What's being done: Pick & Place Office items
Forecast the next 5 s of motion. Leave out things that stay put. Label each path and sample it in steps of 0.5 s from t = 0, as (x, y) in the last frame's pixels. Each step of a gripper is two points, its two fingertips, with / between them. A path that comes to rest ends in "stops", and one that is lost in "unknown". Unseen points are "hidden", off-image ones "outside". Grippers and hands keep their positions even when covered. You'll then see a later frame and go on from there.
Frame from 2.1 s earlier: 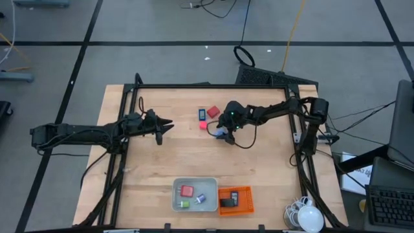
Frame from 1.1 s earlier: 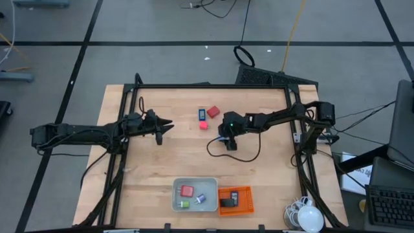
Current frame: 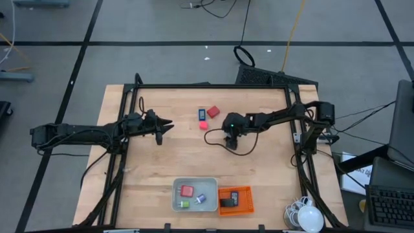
light blue charger: hidden hidden hidden hidden (213, 132) (206, 135) (206, 139) (206, 139) (206, 139) (204, 146) (200, 162)
robot's left gripper: (173, 122)/(174, 125) (173, 122)/(174, 125) (173, 122)/(174, 125) (174, 121)/(175, 125) (175, 124)/(176, 133) (186, 128)/(186, 139) (207, 132)/(207, 146) (210, 132)/(211, 146) (211, 136)/(211, 142) (207, 133)/(208, 139) (202, 153)/(202, 159)
robot's right gripper: (226, 137)/(229, 128) (231, 136)/(233, 128) (233, 135)/(234, 130) (228, 136)/(229, 132) (206, 132)/(207, 127) (203, 139)/(203, 133) (203, 141)/(203, 135) (203, 143)/(203, 138) (203, 143)/(203, 137) (206, 145)/(207, 137) (226, 140)/(227, 132)

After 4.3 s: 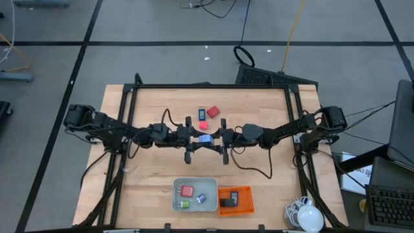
light blue charger: (206, 139) (202, 156) (198, 172) (194, 187) (199, 190) (205, 189) stops
robot's left gripper: (210, 136)/(210, 141) (204, 141)/(203, 147) (199, 174)/(198, 180) (199, 189)/(198, 194) (200, 185)/(199, 192) (200, 186)/(199, 193) (201, 186)/(200, 192) (201, 172)/(200, 177) (201, 128)/(203, 133) (200, 115)/(206, 125) (196, 113)/(204, 119)
robot's right gripper: (203, 144)/(203, 137) (218, 141)/(218, 132) (235, 138)/(235, 131) (243, 136)/(242, 129) stops

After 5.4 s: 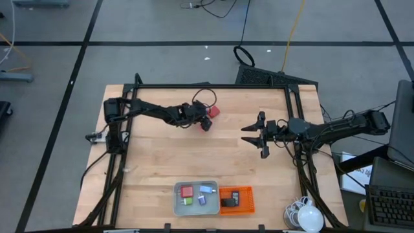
robot's left gripper: (200, 112)/(208, 118) (193, 111)/(202, 116) (194, 111)/(203, 116) (198, 115)/(201, 117) (199, 114)/(199, 114) (192, 102)/(195, 105) (189, 100)/(194, 108) (192, 104)/(195, 112) (196, 103)/(198, 112) (195, 108)/(196, 112) (199, 109)/(200, 111)

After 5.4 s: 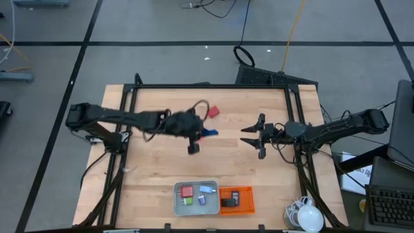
blue and black battery: (210, 133) (213, 146) (214, 145) (214, 144) (214, 145) (214, 143) (220, 150) (231, 173) (245, 201) stops
robot's left gripper: (208, 130)/(209, 133) (211, 143)/(212, 146) (212, 142)/(212, 144) (212, 143)/(213, 145) (212, 142)/(213, 146) (209, 141)/(209, 145) (204, 144)/(204, 148) (197, 139)/(197, 143) (198, 139)/(198, 143) (200, 138)/(200, 142) (203, 137)/(204, 141)
robot's right gripper: (241, 136)/(241, 129) (227, 146)/(227, 132) (216, 151)/(216, 137) (214, 150)/(214, 140) (214, 146)/(214, 143) (217, 145)/(217, 142) (224, 152)/(224, 149) (236, 178)/(235, 175) (245, 200)/(244, 197) stops

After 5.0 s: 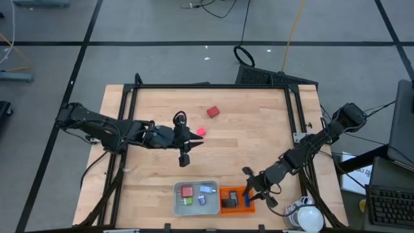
pink cube charger: (201, 131) (201, 131) hidden (201, 131) (201, 131) (202, 132) (203, 136) (204, 140) (202, 148) (197, 163) (192, 178)
robot's left gripper: (203, 137)/(204, 141) (207, 143)/(207, 146) (201, 130)/(205, 137) (198, 126)/(204, 135) (198, 127)/(202, 135) (200, 129)/(202, 135) (200, 130)/(202, 136) (201, 135)/(202, 141) (202, 140)/(203, 147) (199, 158)/(198, 165) (195, 174)/(193, 182)
robot's right gripper: (245, 202)/(242, 197) (241, 198)/(238, 192) (241, 197)/(237, 192) (241, 197)/(237, 192) (241, 197)/(237, 192) (241, 197)/(238, 192) (241, 197)/(238, 192) (241, 197)/(238, 192) (247, 184)/(244, 179) (251, 149)/(251, 144) (256, 145)/(256, 140)

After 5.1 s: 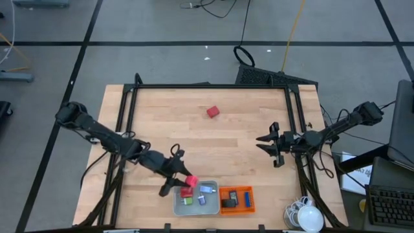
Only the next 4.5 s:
pink cube charger: (191, 181) (190, 192) (192, 194) (194, 196) (196, 202) (194, 205) stops
robot's left gripper: (194, 178)/(191, 185) (191, 190)/(189, 197) (193, 192)/(191, 199) (194, 193)/(193, 200) (196, 192)/(193, 202) (199, 190)/(197, 199) (209, 169)/(207, 178) (211, 124)/(214, 130) (203, 110)/(210, 119) (207, 104)/(214, 114)

